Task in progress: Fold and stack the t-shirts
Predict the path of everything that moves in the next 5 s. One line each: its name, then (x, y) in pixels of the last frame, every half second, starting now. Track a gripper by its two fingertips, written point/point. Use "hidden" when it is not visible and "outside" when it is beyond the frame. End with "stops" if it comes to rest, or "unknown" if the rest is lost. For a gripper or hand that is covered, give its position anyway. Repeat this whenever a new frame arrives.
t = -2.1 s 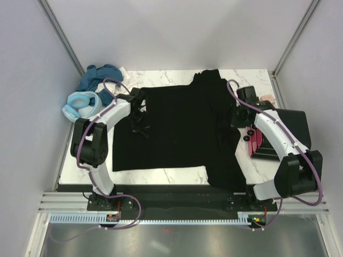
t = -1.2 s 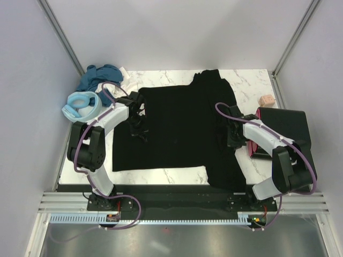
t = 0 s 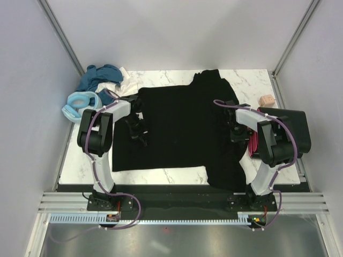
robot's left gripper: (146, 145)/(146, 145) (140, 144)/(140, 144) (146, 136)/(146, 136) (138, 123)/(138, 123) (131, 86)/(134, 84) (136, 89)/(139, 88) (142, 98)/(145, 97) (141, 94)/(144, 92) (143, 94)/(146, 92) (143, 97)/(145, 95) (143, 97)/(145, 95)
robot's right gripper: (242, 146)/(242, 146) (243, 142)/(243, 142) (238, 125)/(240, 126) (226, 121)/(232, 121) (207, 81)/(215, 82) (205, 67)/(213, 69) (219, 70)/(225, 75) (216, 68)/(221, 72) (202, 78)/(207, 81) (205, 78)/(211, 81) (207, 73)/(214, 76)

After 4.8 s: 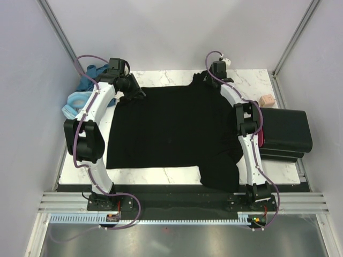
robot's right gripper: (207, 78)/(212, 81) (208, 73)/(214, 76) (211, 80)/(211, 80) (212, 80)/(212, 80) (211, 74)/(216, 75) (214, 73)/(218, 74) (218, 77)/(223, 79) (218, 81)/(221, 81) (219, 83)/(219, 83) (219, 77)/(219, 77) (218, 84)/(221, 84)

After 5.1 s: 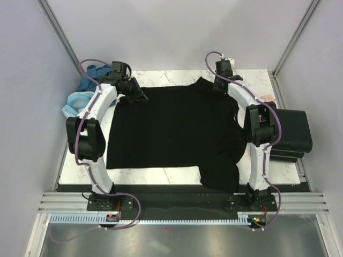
robot's left gripper: (146, 100)/(147, 99) (146, 100)/(148, 98) (146, 100)/(148, 99) (147, 102)/(148, 101) (147, 103)/(148, 102) (146, 103)/(147, 102) (146, 102)/(148, 101) (147, 104)/(148, 104) stops
robot's right gripper: (218, 87)/(221, 87) (224, 73)/(230, 74) (223, 86)/(228, 87) (222, 88)/(227, 89) (222, 88)/(227, 89) (223, 89)/(227, 90) (225, 90)/(229, 92) (219, 70)/(223, 73) (219, 70)/(222, 75) (221, 83)/(228, 84) (229, 81)/(237, 82)

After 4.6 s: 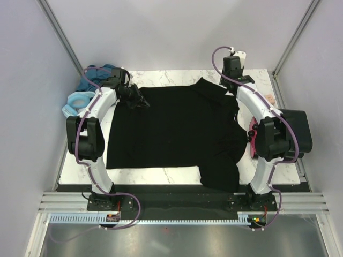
robot's left gripper: (148, 106)/(149, 105) (148, 106)/(149, 105) (148, 106)/(149, 105) (147, 106)/(148, 105) (146, 106)/(147, 106) (144, 107)/(145, 107) (144, 107)/(145, 107) (144, 108)/(145, 107) (140, 106)/(141, 105) (131, 93)/(133, 91) (124, 95)/(127, 93)
robot's right gripper: (226, 81)/(233, 82) (226, 82)/(234, 83) (221, 89)/(229, 90) (222, 90)/(230, 91) (223, 91)/(230, 93) (222, 91)/(228, 92) (223, 91)/(224, 92) (222, 90)/(222, 90) (221, 85)/(221, 85) (224, 82)/(224, 82) (225, 79)/(225, 79)

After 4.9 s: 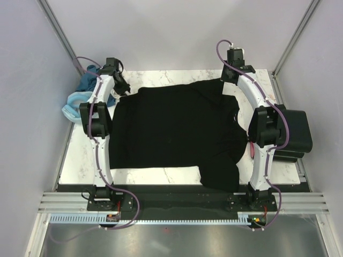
robot's left gripper: (127, 94)/(129, 92) (121, 101)/(124, 99) (123, 103)/(126, 100) (123, 103)/(126, 100) (124, 102)/(124, 102) (122, 97)/(122, 97) (120, 90)/(120, 90) (115, 77)/(115, 77) (111, 71)/(111, 71) (112, 81)/(112, 81) (109, 78)/(109, 78)
robot's right gripper: (225, 79)/(225, 79) (224, 80)/(224, 80) (224, 80)/(224, 80) (223, 82)/(223, 82) (223, 82)/(223, 82) (223, 82)/(223, 82) (223, 80)/(223, 80) (232, 66)/(232, 66) (239, 62)/(239, 62) (237, 66)/(237, 66) (228, 66)/(228, 66)

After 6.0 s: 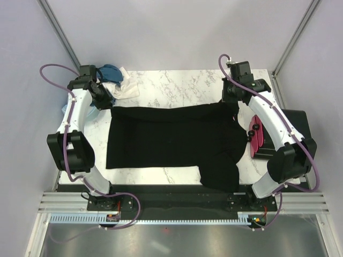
black t-shirt: (178, 142) (177, 134) (177, 129) (177, 130) (178, 133) (178, 138) (178, 141) stops
robot's left gripper: (112, 107)/(112, 107) (109, 88)/(109, 88) (110, 82)/(110, 82) (109, 80)/(109, 80) (112, 95)/(112, 95) (113, 106)/(113, 106) (111, 110)/(111, 110) (111, 116)/(111, 116) (110, 119)/(110, 119) (109, 123)/(109, 123) (107, 122)/(112, 120)
robot's right gripper: (223, 100)/(223, 100) (228, 78)/(228, 78) (232, 70)/(232, 70) (232, 55)/(232, 55) (221, 79)/(221, 79) (225, 90)/(225, 90) (225, 108)/(225, 108) (228, 113)/(228, 113) (227, 125)/(227, 125) (228, 133)/(228, 133) (230, 133)/(235, 133)

